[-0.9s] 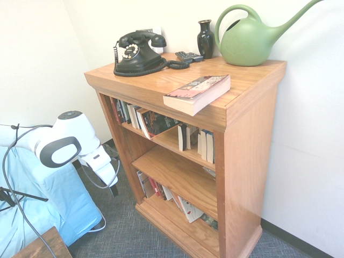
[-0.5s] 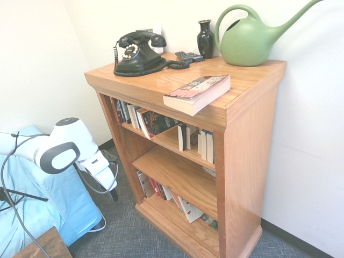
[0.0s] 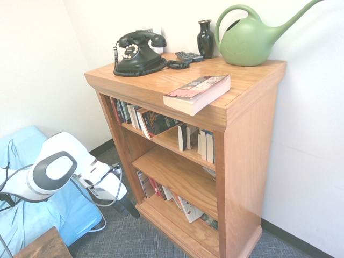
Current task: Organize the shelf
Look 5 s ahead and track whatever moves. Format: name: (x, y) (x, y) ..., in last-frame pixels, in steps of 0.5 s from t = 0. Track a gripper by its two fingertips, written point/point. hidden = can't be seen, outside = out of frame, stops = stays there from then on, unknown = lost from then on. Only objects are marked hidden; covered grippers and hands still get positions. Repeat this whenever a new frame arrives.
thick paperback book with red lettering: (197, 94) (197, 94) (197, 94) (197, 94) (197, 94) (198, 92) (199, 91) (199, 91) (199, 91) (190, 88) (174, 101)
gripper: (139, 216)/(129, 215) (137, 182)/(134, 198) (150, 124)/(150, 149) (170, 102)/(172, 132) (176, 93)/(178, 122) (185, 76)/(187, 107) (186, 79)/(188, 107) (191, 82)/(193, 108) (194, 89)/(195, 104) (190, 85)/(191, 90) (160, 106)/(162, 110)

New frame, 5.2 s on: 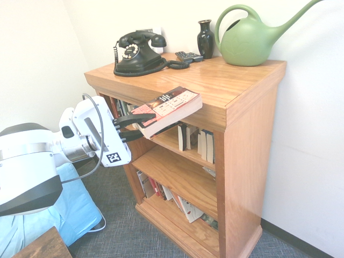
thick paperback book with red lettering: (166, 111) (156, 123) (153, 130) (149, 138) (138, 148) (136, 140) (143, 135) (155, 131) (167, 128) (175, 125) (174, 125)
gripper: (153, 118)/(155, 122) (141, 132)/(142, 135) (142, 138)/(143, 142) (142, 144)/(143, 147) (131, 157)/(130, 158) (130, 144)/(129, 145) (137, 140)/(135, 139) (150, 137)/(147, 137) (166, 131)/(164, 131) (173, 126)/(170, 126) (173, 126)/(167, 126)

